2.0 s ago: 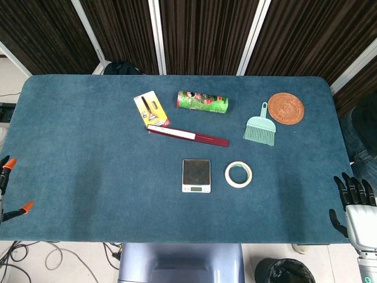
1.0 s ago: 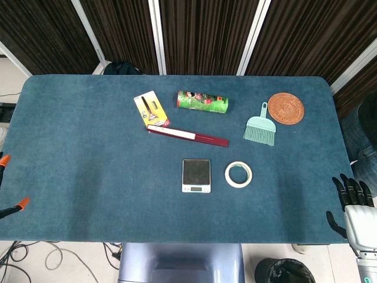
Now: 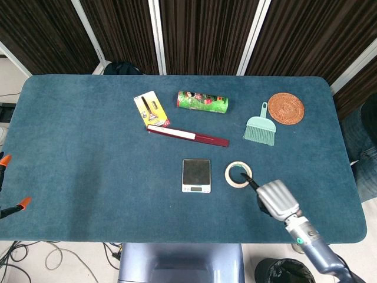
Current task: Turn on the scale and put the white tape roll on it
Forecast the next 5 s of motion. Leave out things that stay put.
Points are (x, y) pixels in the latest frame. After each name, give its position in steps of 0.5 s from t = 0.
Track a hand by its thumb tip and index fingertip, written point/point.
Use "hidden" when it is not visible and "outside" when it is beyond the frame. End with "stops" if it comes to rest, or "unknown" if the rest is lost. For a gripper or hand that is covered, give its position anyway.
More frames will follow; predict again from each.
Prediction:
left robot hand: (30, 198)/(11, 156) (30, 198)/(11, 156) (30, 198)/(10, 156) (27, 198)/(5, 156) (25, 197)/(3, 155) stops
right robot hand: (259, 199)/(242, 174) (227, 207)/(209, 185) (213, 209)/(192, 189) (206, 208)/(186, 189) (204, 207)/(185, 188) stops

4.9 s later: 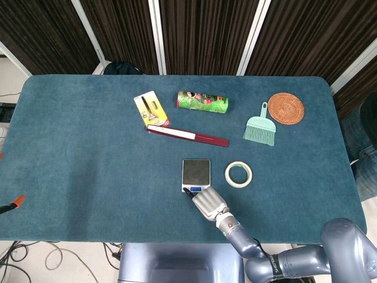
white tape roll: (239, 175) (239, 175) (239, 175) (239, 175) (239, 175) (238, 175) (235, 174) (216, 170) (200, 170) (196, 172) (196, 172)
right robot hand: (203, 207)/(184, 189) (200, 196)/(182, 176) (214, 185)/(202, 157) (232, 184)/(223, 155) (238, 188)/(229, 160) (241, 188)/(232, 161) (238, 188)/(229, 160) (221, 184)/(210, 155) (205, 184)/(192, 156) (201, 186)/(186, 158) (203, 185)/(188, 157)

